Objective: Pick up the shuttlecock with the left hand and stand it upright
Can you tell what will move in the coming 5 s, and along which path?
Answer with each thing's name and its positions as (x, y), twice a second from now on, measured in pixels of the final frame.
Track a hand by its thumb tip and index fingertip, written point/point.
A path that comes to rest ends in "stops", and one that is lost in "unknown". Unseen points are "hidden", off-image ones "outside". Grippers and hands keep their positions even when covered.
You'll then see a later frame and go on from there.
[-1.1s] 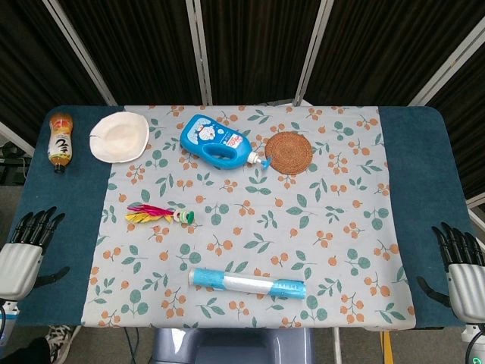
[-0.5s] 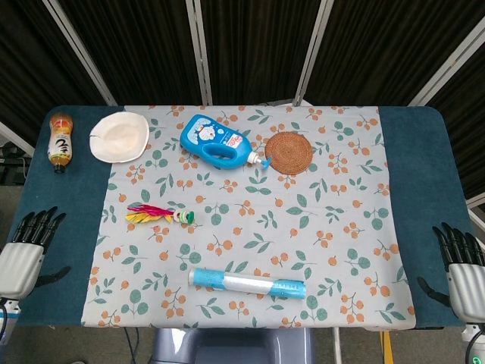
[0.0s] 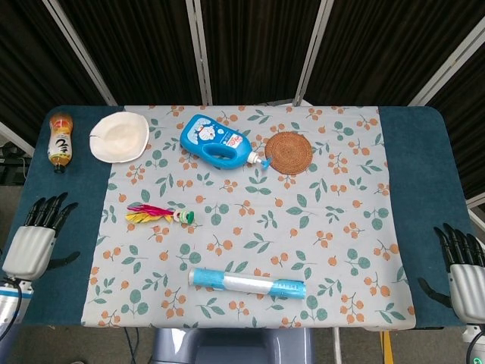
colorful feather shuttlecock: (159, 215) (159, 215) (159, 215) (159, 215) (159, 215) (159, 215) (159, 215) (160, 212) (168, 204) (174, 208) (176, 209)
left robot hand: (80, 253)/(77, 204) (104, 223)/(107, 202) (129, 217)/(131, 204) (137, 215)/(139, 206) (137, 212)/(138, 207) (135, 212)/(137, 206) (134, 211)/(135, 206) (139, 206)/(140, 202) (154, 197)/(156, 193) (166, 197)/(168, 194) (174, 201)/(177, 177)

